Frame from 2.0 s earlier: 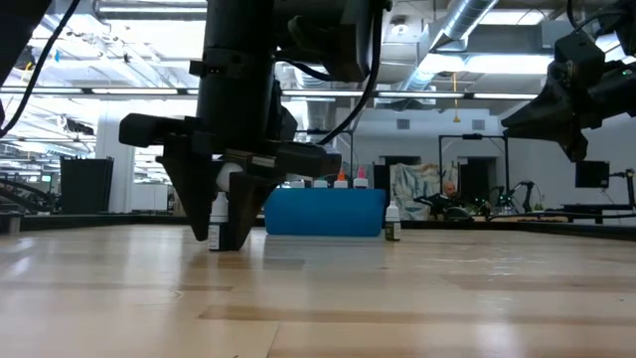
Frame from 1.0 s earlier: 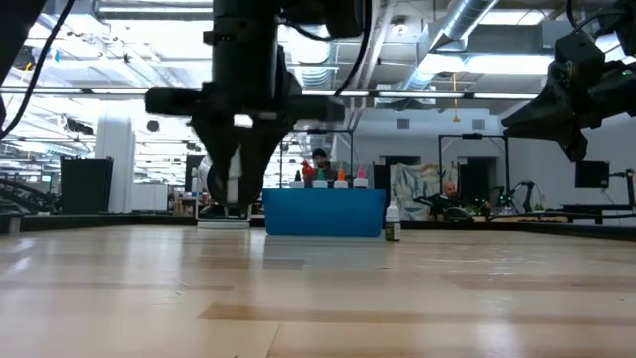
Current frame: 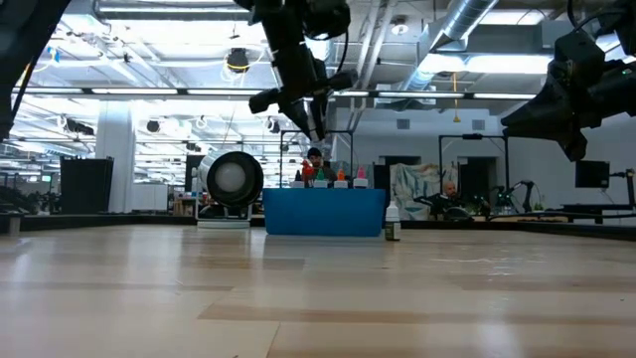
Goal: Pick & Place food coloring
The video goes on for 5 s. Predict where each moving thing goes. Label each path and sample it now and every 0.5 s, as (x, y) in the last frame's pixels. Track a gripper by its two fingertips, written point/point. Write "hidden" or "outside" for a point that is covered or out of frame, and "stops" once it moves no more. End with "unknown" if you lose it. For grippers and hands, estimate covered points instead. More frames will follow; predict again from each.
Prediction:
small white-capped food coloring bottle: (311, 122) (314, 156) (309, 183) hidden hidden hidden hidden hidden hidden hidden hidden
robot's left gripper: (316, 139)/(324, 137) (318, 167)/(325, 166) (312, 188)/(319, 188) (308, 213)/(315, 214) (304, 222)/(312, 223) (301, 222)/(314, 223) (308, 197)/(321, 197) (291, 145)/(302, 149) (295, 108)/(308, 114) (253, 89)/(267, 95) (213, 103)/(224, 105)
robot's right gripper: (502, 127)/(503, 133) (502, 127)/(503, 134) (501, 127)/(503, 133) (501, 127)/(503, 134) (502, 127)/(503, 134) (502, 127)/(503, 134) (502, 127)/(503, 134) (505, 123)/(505, 130) (510, 92)/(507, 101) (491, 87)/(486, 96) (429, 95)/(427, 102)

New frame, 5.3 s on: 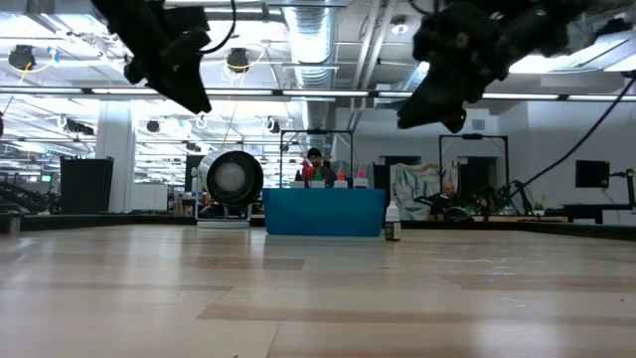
small white-capped food coloring bottle: (393, 222) (393, 222) (393, 222) (393, 222) (393, 222) (393, 222) (392, 222) (388, 215) (371, 185) (354, 155) (345, 148)
robot's left gripper: (203, 113)/(212, 112) (194, 105)/(197, 98) (180, 115)/(182, 107) (177, 109)/(178, 103) (174, 114)/(175, 108) (173, 116)/(173, 110) (170, 120)/(170, 114) stops
robot's right gripper: (400, 118)/(400, 124) (394, 153)/(395, 156) (401, 172)/(402, 174) (398, 170)/(400, 175) (392, 178)/(395, 184) (377, 214)/(381, 217) (392, 226)/(396, 229) (389, 226)/(392, 228) (389, 226)/(391, 226) (349, 165)/(350, 167) (339, 152)/(343, 154)

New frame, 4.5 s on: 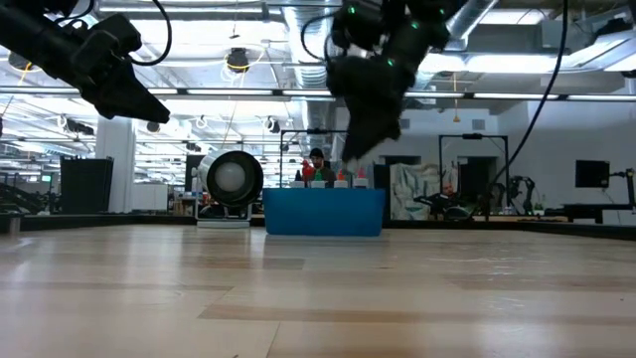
small white-capped food coloring bottle: (354, 155) (345, 148) (337, 171) hidden hidden hidden hidden hidden hidden hidden hidden
robot's right gripper: (349, 165)/(350, 167) (339, 152)/(343, 154) (334, 164)/(338, 166) (325, 196)/(329, 197) (331, 205)/(335, 205) (331, 205)/(335, 204) (330, 205)/(335, 204) (330, 219)/(335, 219) (332, 219)/(337, 219) (330, 219)/(338, 218) (330, 209)/(342, 210)

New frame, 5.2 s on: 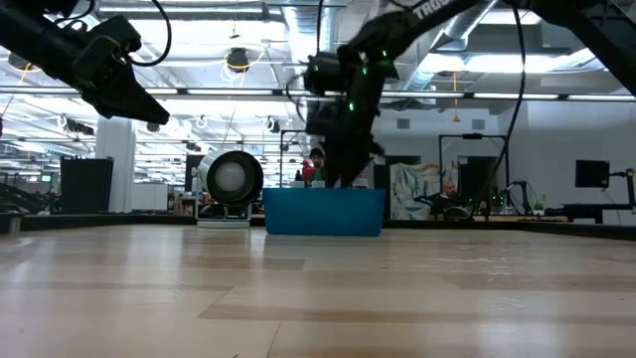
robot's left gripper: (169, 121)/(170, 117) (169, 122)/(170, 118) (162, 131)/(163, 126) (168, 101)/(166, 92) (159, 69)/(155, 56) (177, 72)/(170, 56) (174, 73)/(165, 58) (175, 76)/(166, 61) (175, 78)/(166, 63) (175, 62)/(166, 47) (175, 71)/(166, 57)
robot's right gripper: (330, 191)/(341, 192) (338, 153)/(343, 155) (338, 137)/(338, 137) (374, 125)/(374, 125) (433, 118)/(433, 118) (461, 100)/(461, 100) (484, 103)/(484, 103) (503, 91)/(503, 91) (506, 100)/(506, 100) (500, 69)/(500, 69) (500, 84)/(500, 84)

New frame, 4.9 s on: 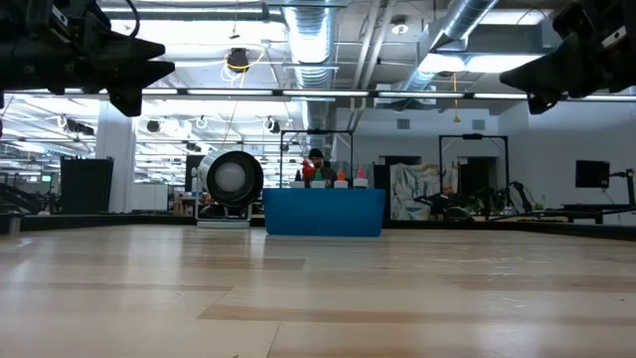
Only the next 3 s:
robot's left gripper: (175, 66)/(166, 52) (170, 113)/(162, 102) stops
robot's right gripper: (499, 78)/(499, 78) (502, 94)/(502, 94) stops

